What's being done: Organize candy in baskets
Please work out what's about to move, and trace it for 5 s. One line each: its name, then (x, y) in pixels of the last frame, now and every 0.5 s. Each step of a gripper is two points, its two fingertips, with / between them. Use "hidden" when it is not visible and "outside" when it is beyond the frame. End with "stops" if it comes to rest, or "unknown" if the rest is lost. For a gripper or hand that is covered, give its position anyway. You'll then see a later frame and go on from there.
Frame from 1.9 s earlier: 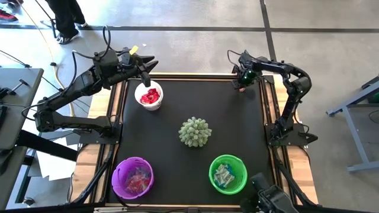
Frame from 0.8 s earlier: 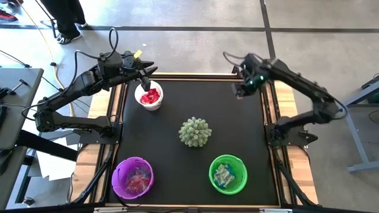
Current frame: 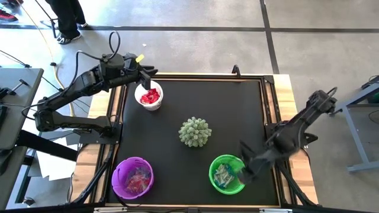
red candy in clear wrapper: (240, 176) (225, 165) (204, 132) (194, 106) (195, 99) (195, 99) (196, 100) stops
left gripper: (158, 70)/(155, 67) (167, 92)/(167, 87) (174, 100)/(175, 94) (184, 103)/(185, 96) (192, 105)/(193, 99) (194, 105)/(195, 100) (192, 103)/(193, 98) (192, 102)/(192, 97) (196, 102)/(196, 95) stops
right gripper: (242, 178)/(239, 176) (227, 169)/(226, 166) (205, 138)/(204, 135) (193, 111)/(193, 109) (193, 104)/(193, 102) stops

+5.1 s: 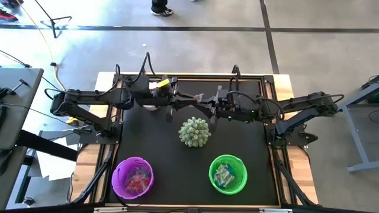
red candy in clear wrapper: (198, 99) (196, 102) (163, 132) (133, 165) (136, 180) stops
left gripper: (197, 102)/(197, 98) (197, 103)/(197, 101) (162, 133)/(164, 131) (130, 165)/(133, 164) (131, 183)/(138, 179) (131, 172)/(140, 166) (145, 131)/(144, 125) (138, 118)/(137, 112) (131, 104)/(131, 98) (127, 96)/(127, 91) (130, 106)/(129, 100)
right gripper: (194, 105)/(194, 102) (192, 109)/(198, 103) (219, 117)/(224, 112) (243, 125)/(245, 121) (244, 128)/(247, 122) (246, 127)/(248, 121) (247, 115)/(249, 109) (244, 117)/(245, 112) (240, 119)/(241, 115) (237, 116)/(239, 112) (238, 113)/(241, 110)

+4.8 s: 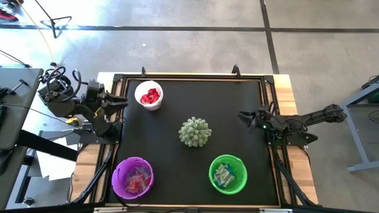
left gripper: (129, 104)/(128, 99) (131, 108)/(131, 102) (132, 119)/(130, 112) (130, 138)/(126, 129) (129, 136)/(130, 128) (135, 142)/(137, 135) (139, 146)/(141, 139) stops
right gripper: (237, 115)/(239, 111) (240, 111)/(242, 107) (241, 108)/(245, 105) stops

